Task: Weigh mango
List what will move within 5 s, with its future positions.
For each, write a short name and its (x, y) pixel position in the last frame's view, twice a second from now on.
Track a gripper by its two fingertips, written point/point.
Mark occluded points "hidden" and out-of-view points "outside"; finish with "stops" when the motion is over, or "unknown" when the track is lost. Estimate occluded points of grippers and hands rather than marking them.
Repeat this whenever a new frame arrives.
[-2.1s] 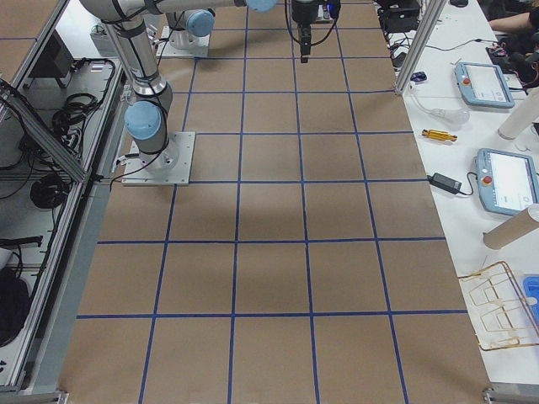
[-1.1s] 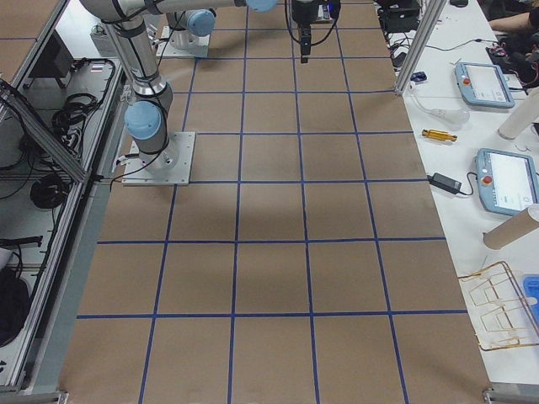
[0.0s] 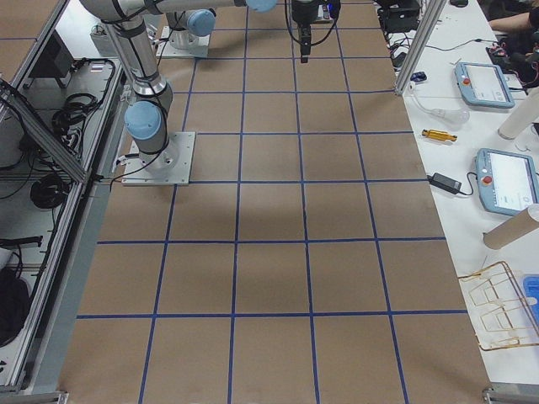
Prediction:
robot's left gripper: outside outside outside (314, 2)/(305, 4) (314, 7)/(304, 9) (313, 9)/(303, 11) (315, 7)/(300, 10) outside outside outside outside

